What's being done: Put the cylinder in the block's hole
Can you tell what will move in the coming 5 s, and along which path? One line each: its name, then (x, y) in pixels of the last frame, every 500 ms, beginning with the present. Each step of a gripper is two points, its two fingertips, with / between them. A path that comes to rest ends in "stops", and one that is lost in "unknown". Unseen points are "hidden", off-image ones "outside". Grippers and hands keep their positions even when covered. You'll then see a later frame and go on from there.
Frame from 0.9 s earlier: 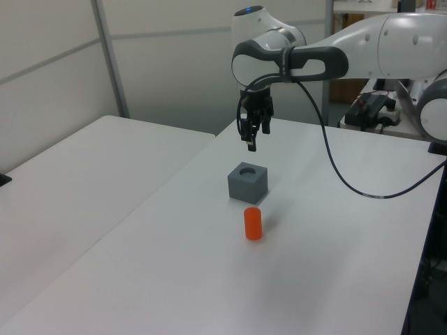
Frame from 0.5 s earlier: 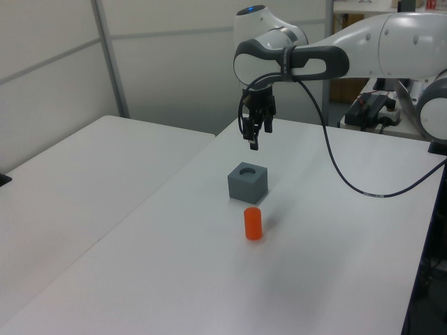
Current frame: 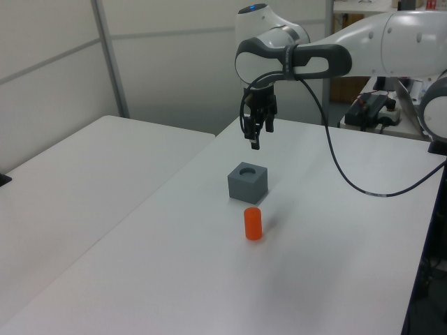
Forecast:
orange cylinder: (253, 223) (253, 223) (253, 223) (253, 223) (253, 223) (251, 221) (242, 177) (251, 161) stops
gripper: (269, 132)/(256, 148) (267, 152)/(256, 169) (260, 180)/(254, 200) (254, 198)/(248, 219) (256, 207)/(253, 225) (256, 213)/(254, 225) (243, 171)/(238, 181) (257, 154)/(250, 162) (258, 157)/(250, 165) (258, 146)/(246, 159) (279, 128)/(266, 143)

